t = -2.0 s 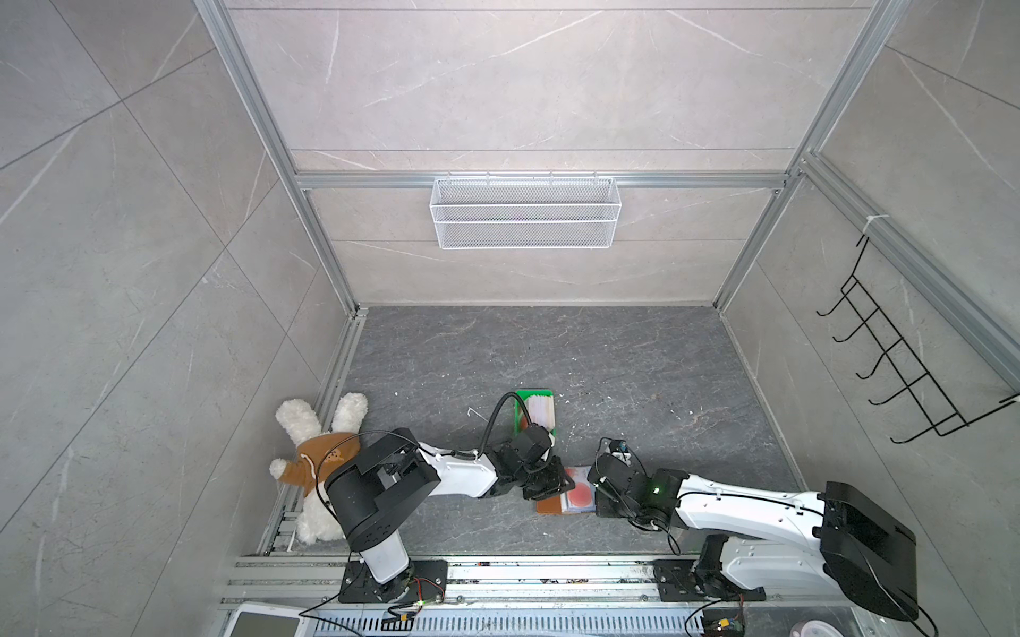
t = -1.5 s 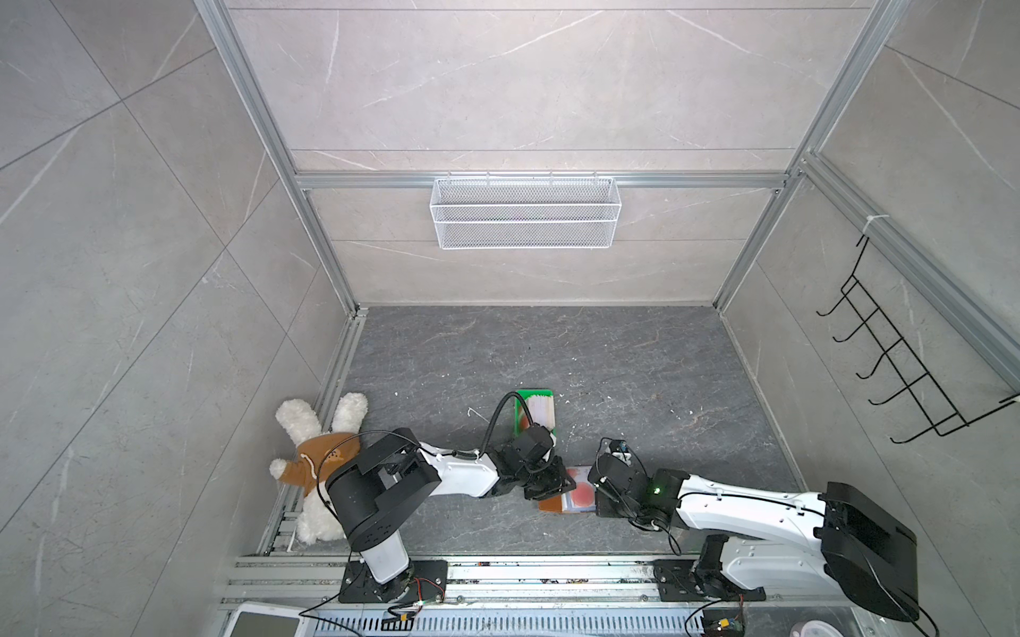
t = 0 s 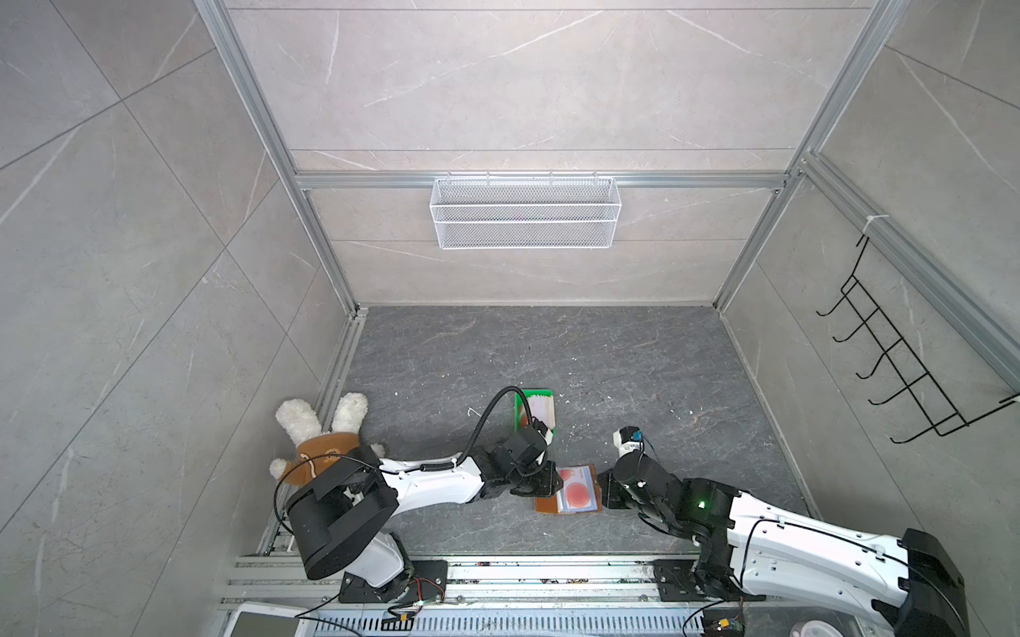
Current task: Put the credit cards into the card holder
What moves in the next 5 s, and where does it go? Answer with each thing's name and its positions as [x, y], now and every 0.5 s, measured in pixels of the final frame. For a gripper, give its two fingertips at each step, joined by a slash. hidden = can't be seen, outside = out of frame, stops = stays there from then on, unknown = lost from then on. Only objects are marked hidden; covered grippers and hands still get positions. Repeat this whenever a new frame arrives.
left gripper: [561, 481]/[558, 489] [569, 479]/[566, 487] [564, 486]/[561, 494] [564, 489]/[561, 495] [564, 489]/[561, 495] [565, 489]/[562, 495] [565, 489]/[562, 495] [566, 489]/[563, 495] [562, 482]/[558, 488] [541, 457]/[538, 463] [523, 438]/[520, 442]
right gripper: [598, 479]/[602, 498] [596, 481]/[602, 500] [586, 489]/[591, 502] [582, 487]/[588, 498] [580, 487]/[586, 497] [582, 487]/[587, 496] [584, 487]/[588, 496] [585, 487]/[588, 495] [579, 485]/[582, 492] [556, 481]/[559, 490] [541, 469]/[545, 482]

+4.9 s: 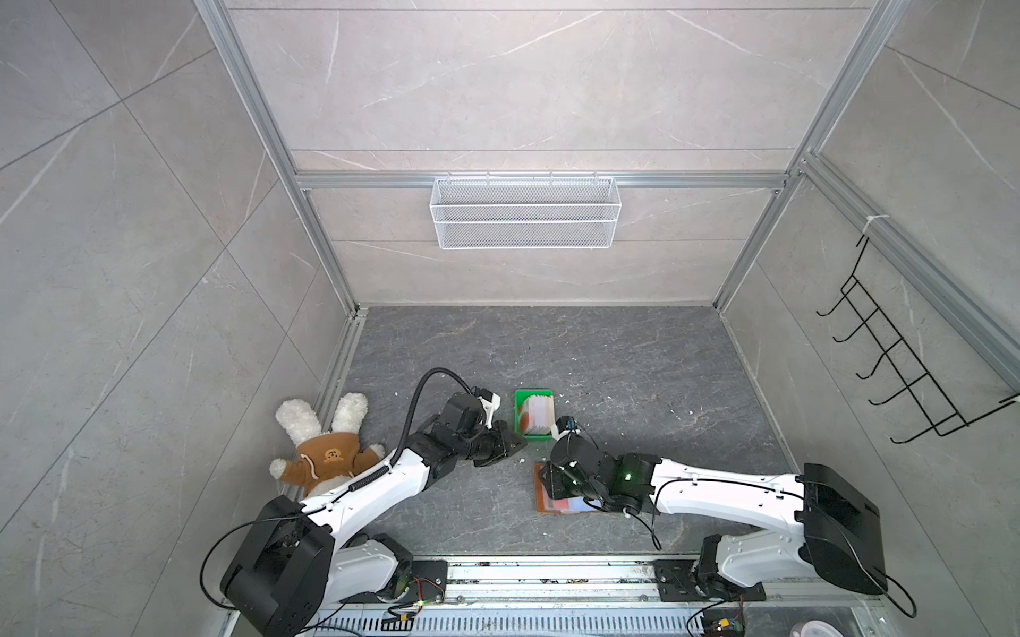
left gripper: [524, 443]/[521, 447] [518, 417]/[515, 422] [514, 397]/[511, 402] [517, 403]/[514, 407] [519, 407]/[515, 412] stops
right gripper: [542, 476]/[547, 489] [537, 438]/[540, 454] [533, 408]/[533, 426] stops

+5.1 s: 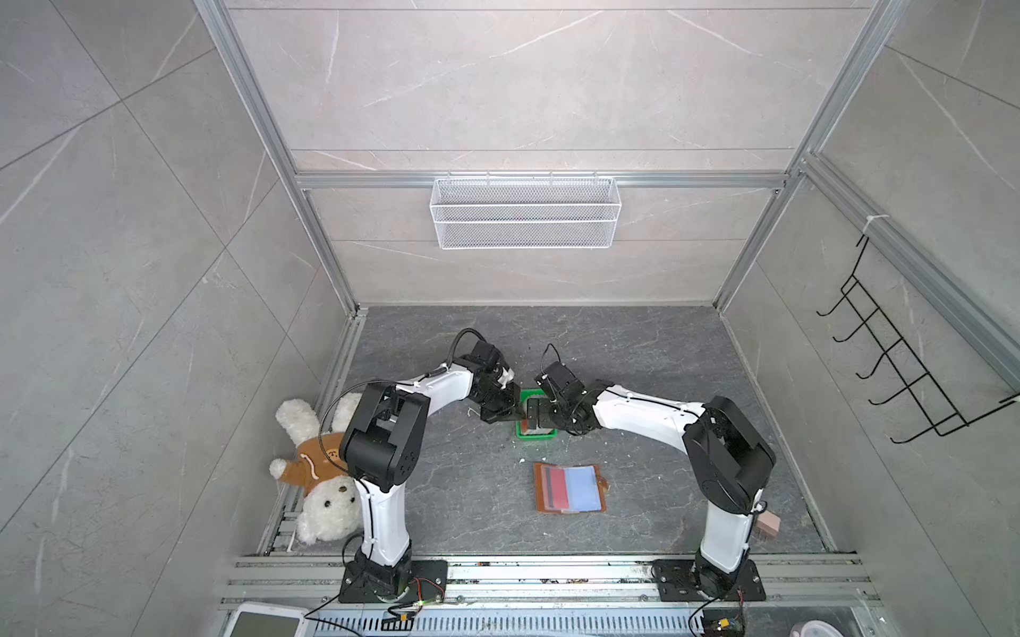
red and white credit card: [540, 414] [540, 414] [541, 414] [542, 414] [541, 414] [540, 414] [540, 414] [540, 409] [545, 402] [569, 406] [588, 418]
right gripper: [528, 406]/[528, 425] [531, 403]/[531, 422] [533, 397]/[533, 414] [535, 402]/[536, 415] [533, 408]/[535, 418] [531, 410]/[533, 420] [534, 411]/[536, 420] [539, 410]/[539, 417] [550, 406]/[550, 411] [578, 412]/[578, 417] [598, 426]/[598, 429]

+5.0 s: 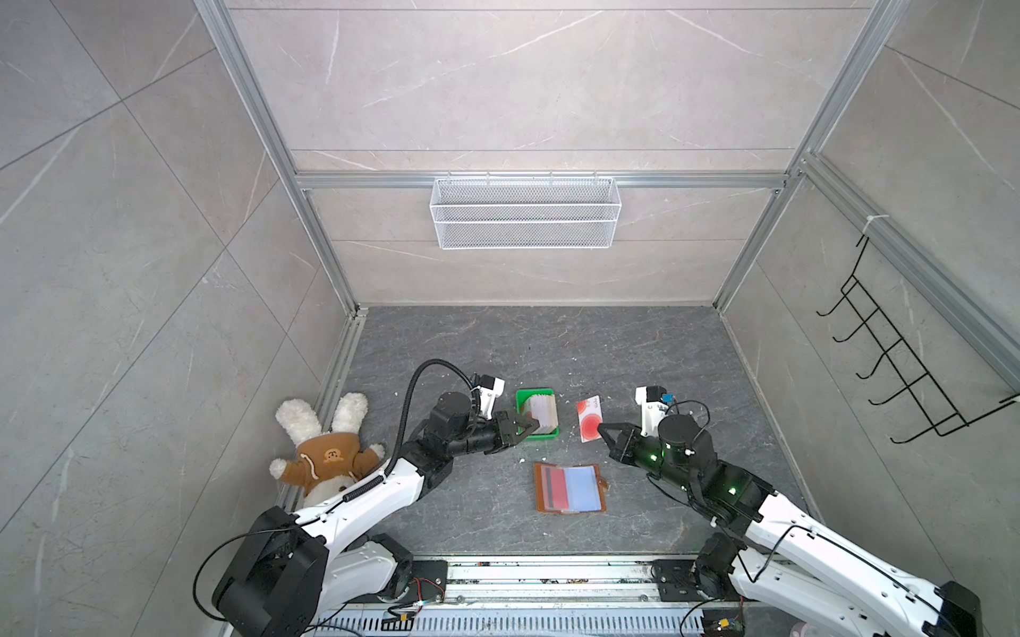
red and white credit card: [590, 419] [595, 420] [592, 420] [586, 420] [585, 420] [588, 420] [587, 420] [571, 434] [560, 462] [557, 473] [556, 477]
left gripper: [539, 420]/[537, 428] [564, 424]/[560, 435] [573, 423]/[568, 435] [580, 423]/[577, 431] [582, 425]/[582, 428] [582, 422]/[582, 426] [582, 423]/[582, 426] [568, 438]/[568, 441] [556, 465]/[556, 469] [555, 475]/[555, 478] [555, 479]/[555, 482]
right gripper: [599, 427]/[599, 430] [605, 429]/[605, 433] [603, 430]/[603, 433] [599, 430]/[599, 433] [598, 430]/[598, 433] [599, 430]/[599, 435] [598, 429]/[599, 436] [598, 444]/[599, 450] [591, 473]/[594, 481] [591, 491]/[593, 497] [593, 495]/[593, 501]

